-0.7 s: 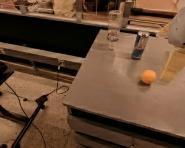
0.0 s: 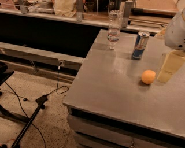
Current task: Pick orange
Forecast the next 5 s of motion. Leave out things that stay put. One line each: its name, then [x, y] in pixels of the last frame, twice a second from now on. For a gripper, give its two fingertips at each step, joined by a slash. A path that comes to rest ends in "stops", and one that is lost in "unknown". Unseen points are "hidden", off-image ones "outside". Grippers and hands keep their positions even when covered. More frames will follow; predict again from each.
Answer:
robot gripper: [159, 84]/[155, 37] [155, 86]/[153, 43] [152, 89]/[150, 48] [149, 91]/[148, 53] [149, 92]/[149, 56] [150, 93]/[150, 58] [150, 94]/[150, 60] [150, 94]/[151, 61] [151, 94]/[151, 63] [150, 90]/[151, 68] [149, 87]/[150, 71]

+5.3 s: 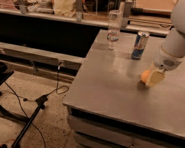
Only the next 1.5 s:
orange: [148, 77] [150, 75] [152, 73] [153, 72]
robot gripper: [149, 86]/[150, 72] [150, 84]/[151, 70] [152, 83]/[151, 68] [153, 82]/[152, 67]

